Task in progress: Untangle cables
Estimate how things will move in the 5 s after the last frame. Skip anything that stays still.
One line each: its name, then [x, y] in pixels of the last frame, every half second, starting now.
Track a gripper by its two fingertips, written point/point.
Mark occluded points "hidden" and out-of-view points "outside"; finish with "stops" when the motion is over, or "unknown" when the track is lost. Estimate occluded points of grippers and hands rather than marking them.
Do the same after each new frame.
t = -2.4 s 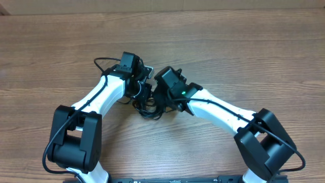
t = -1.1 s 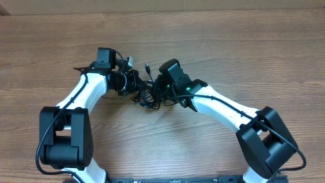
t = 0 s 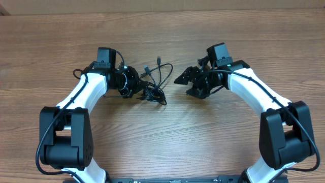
tangled black cables: [155, 87] [155, 87] [156, 86] [157, 85] [159, 83] [159, 79] stops
robot's left gripper: [147, 85]/[147, 85] [148, 85]/[148, 85] [149, 85]/[149, 85] [150, 84]/[150, 84] [143, 84]/[148, 77] [142, 98]/[146, 94] [144, 95]/[149, 89] [148, 98]/[152, 91] [150, 96]/[153, 88] [154, 92]/[156, 85] [156, 92]/[157, 89]
robot's right gripper: [176, 84]/[186, 93] [162, 92]/[171, 106] [164, 89]/[169, 101] [163, 94]/[166, 99] [167, 94]/[168, 95] [169, 89]/[169, 89] stops

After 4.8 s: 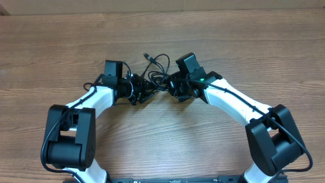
robot's left gripper: [155, 93]/[157, 87] [155, 95]/[158, 88] [155, 93]/[158, 86] [156, 96]/[158, 94] [156, 109]/[158, 107] [143, 108]/[150, 102] [145, 106]/[151, 96] [148, 104]/[154, 91] [153, 103]/[157, 91] [153, 99]/[156, 89] [152, 96]/[156, 84]

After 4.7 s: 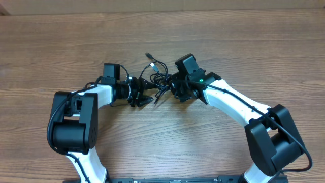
tangled black cables: [160, 78] [160, 77] [161, 76] [159, 80] [157, 85] [156, 88] [159, 85] [161, 84] stops
robot's left gripper: [153, 98]/[156, 87] [153, 94]/[156, 81] [158, 95]/[160, 83] [161, 100]/[164, 90] [160, 108]/[164, 99] [158, 114]/[163, 103] [157, 118]/[162, 109] [156, 118]/[162, 109] [146, 114]/[149, 110] [139, 108]/[145, 106] [154, 102]/[162, 104]

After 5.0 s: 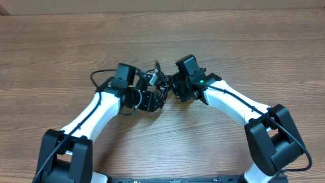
tangled black cables: [162, 83] [162, 82] [164, 78] [161, 82] [156, 86] [158, 85] [161, 83] [161, 82] [162, 81] [163, 80] [164, 79]
robot's left gripper: [154, 102]/[162, 104] [153, 101]/[163, 103] [155, 96]/[162, 95] [159, 99]/[159, 99] [141, 99]/[141, 99] [108, 101]/[108, 101] [114, 94]/[132, 93] [140, 96]/[154, 98] [152, 92]/[160, 94] [154, 93]/[160, 93] [155, 88]/[161, 89]

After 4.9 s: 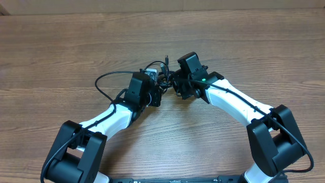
tangled black cables: [164, 78] [163, 80] [160, 84] [159, 89] [160, 96] [161, 100] [161, 100] stops
robot's left gripper: [155, 89]/[160, 90] [159, 89]/[159, 89] [155, 97]/[155, 97] [150, 104]/[150, 104] [144, 110]/[144, 110] [141, 113]/[147, 114] [145, 105]/[151, 105] [150, 113]/[152, 113] [144, 102]/[146, 102] [143, 96]/[147, 96] [134, 119]/[143, 120]
robot's right gripper: [174, 83]/[174, 83] [174, 82]/[174, 83] [173, 83]/[173, 83] [172, 84]/[172, 84] [182, 84]/[182, 86] [190, 83]/[201, 100] [194, 89]/[205, 102] [199, 92]/[203, 97] [198, 93]/[202, 97] stops

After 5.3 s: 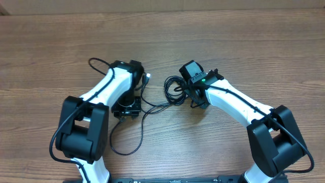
tangled black cables: [160, 102] [160, 102] [161, 100] [160, 97] [158, 96] [158, 96] [158, 96] [158, 95] [158, 95] [158, 95] [159, 93]
robot's left gripper: [121, 120]/[131, 119] [116, 126]/[125, 126] [122, 115]/[123, 115] [114, 94]/[116, 94] [109, 76]/[118, 76] [106, 88]/[118, 86] [102, 106]/[108, 103] [107, 91]/[107, 91] [108, 94]/[108, 94] [113, 120]/[113, 120] [114, 104]/[116, 103]

